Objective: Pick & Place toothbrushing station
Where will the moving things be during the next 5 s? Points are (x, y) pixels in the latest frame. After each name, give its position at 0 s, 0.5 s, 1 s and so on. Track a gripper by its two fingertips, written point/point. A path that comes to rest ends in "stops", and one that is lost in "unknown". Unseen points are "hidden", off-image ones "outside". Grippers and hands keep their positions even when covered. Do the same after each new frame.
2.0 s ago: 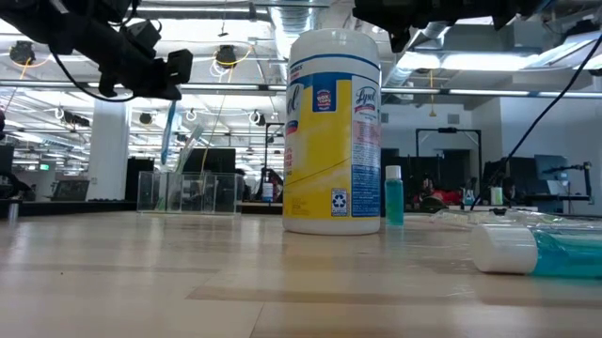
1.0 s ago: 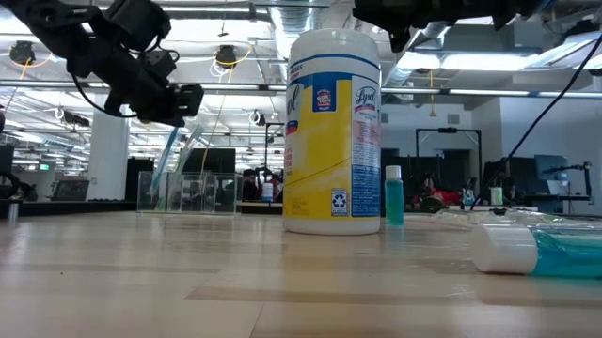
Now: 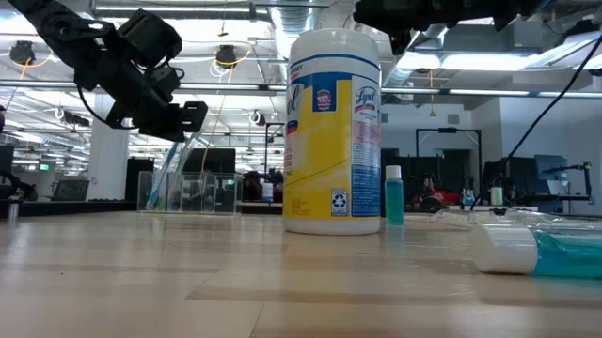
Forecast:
robot's left gripper: (179, 139)/(181, 139) (177, 142)/(180, 142) (172, 139)/(185, 140) (172, 117)/(185, 116) (193, 104)/(202, 100) (199, 93)/(207, 86) (201, 84)/(207, 76) (201, 82)/(207, 73) stops
robot's right gripper: (355, 5)/(353, 13) (356, 6)/(353, 14) (355, 6)/(353, 14) (356, 10)/(354, 18) (361, 52)/(361, 58) (376, 91)/(377, 95) (418, 126)/(418, 130) (449, 145)/(448, 148) (457, 191)/(456, 192) (455, 203)/(454, 203) (457, 215)/(454, 215)

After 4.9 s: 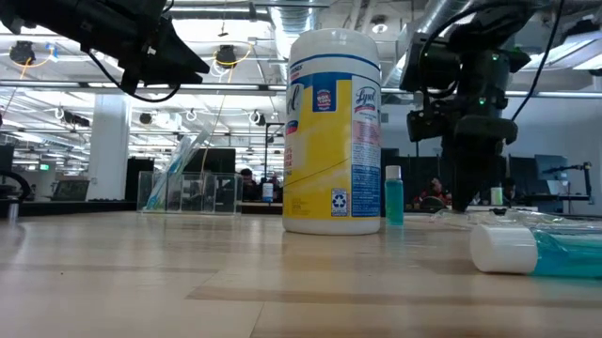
wrapped orange toothbrush: (503, 219) (503, 219) (505, 220) (503, 211) (483, 176) (427, 122) (382, 69) (347, 54) (311, 47) (287, 45) (281, 48)
robot's left gripper: (202, 80)/(208, 71) (202, 80)/(208, 71) (202, 80)/(208, 71) (202, 80)/(208, 71) (202, 80)/(208, 71) (203, 78)/(209, 69) (218, 34)/(222, 21) (250, 34)/(254, 21) (278, 32)/(282, 20) (282, 30)/(286, 19) (282, 28)/(284, 22)
robot's right gripper: (457, 213)/(454, 213) (453, 214)/(450, 214) (459, 232)/(455, 230) (448, 213)/(447, 213) (420, 146)/(420, 147) (384, 74)/(384, 75) (362, 13)/(362, 13) outside outside outside outside

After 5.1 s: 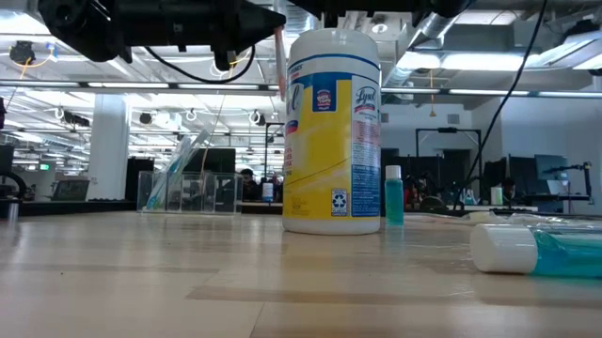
wrapped orange toothbrush: (280, 49) (278, 51) (243, 65) (199, 87) (180, 104) (174, 118) (170, 134) (168, 154) (166, 169) (166, 174) (166, 174)
robot's left gripper: (283, 27)/(284, 24) (281, 29)/(282, 28) (246, 52)/(247, 51) (198, 79)/(199, 78) (182, 92)/(183, 91) (179, 105)/(180, 105) (177, 121)/(178, 121) (177, 139)/(178, 139) (177, 153)/(178, 153) (177, 161)/(178, 161) (177, 161)/(183, 161)
robot's right gripper: outside outside outside/(276, 8) stops

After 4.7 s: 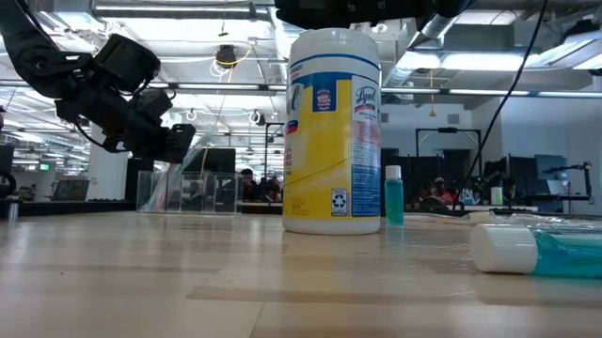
robot's left gripper: (178, 162)/(181, 162) (178, 152)/(184, 152) (197, 122)/(201, 120) (211, 93)/(213, 88) (212, 77)/(213, 71) (212, 76)/(213, 70) stops
robot's right gripper: (275, 1)/(276, 10) (275, 1)/(276, 10) (277, 14)/(279, 23) (292, 32)/(294, 40) (320, 42)/(323, 49) (344, 69)/(346, 73) (399, 101)/(401, 104) (464, 132)/(467, 134) (508, 169)/(512, 170) (522, 190)/(532, 191) (532, 211)/(543, 208)

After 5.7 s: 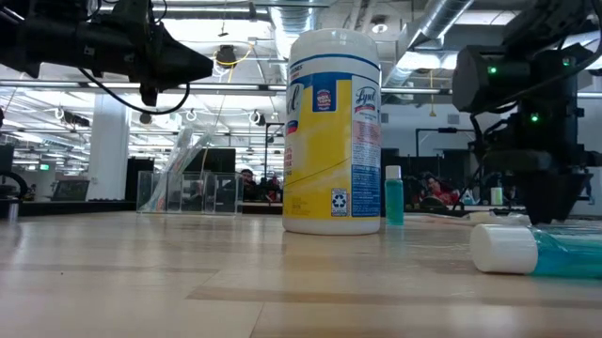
wrapped green toothbrush: (550, 223) (553, 224) (534, 202) (489, 152) (448, 103) hidden (280, 36) (265, 31) stops
robot's left gripper: (212, 72)/(213, 66) (212, 72)/(213, 66) (212, 72)/(213, 66) (212, 72)/(213, 66) (213, 60)/(214, 53) (212, 28)/(212, 20) (225, 27)/(225, 19) (240, 24)/(241, 15) (245, 27)/(246, 14) (266, 15)/(268, 3) (267, 16)/(269, 9)
robot's right gripper: (539, 235)/(552, 232) (539, 234)/(541, 233) (512, 207)/(513, 207) (444, 141)/(445, 141) (391, 49)/(391, 50) (339, 12)/(339, 13) outside/(284, 0) outside outside stops

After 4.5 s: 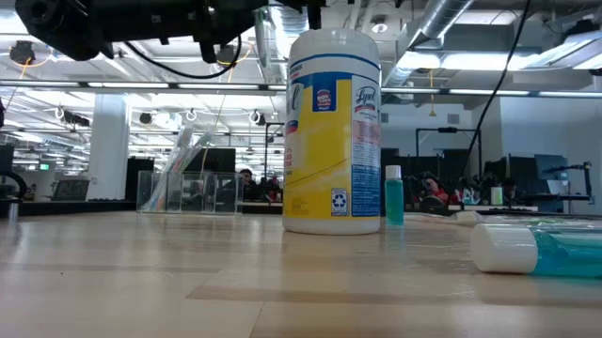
wrapped green toothbrush: (262, 29) (262, 29) (259, 31) (234, 40) (201, 72) (183, 96) (172, 116) (157, 143) (155, 146) (153, 148) (153, 162)
robot's left gripper: (266, 15)/(268, 3) (267, 16)/(269, 9) (267, 15)/(268, 14) (242, 42)/(242, 41) (207, 82)/(208, 81) (186, 104)/(186, 104) (173, 128)/(174, 128) (162, 145)/(163, 145) (159, 147)/(160, 147) (158, 150)/(162, 149) (158, 152)/(164, 150)

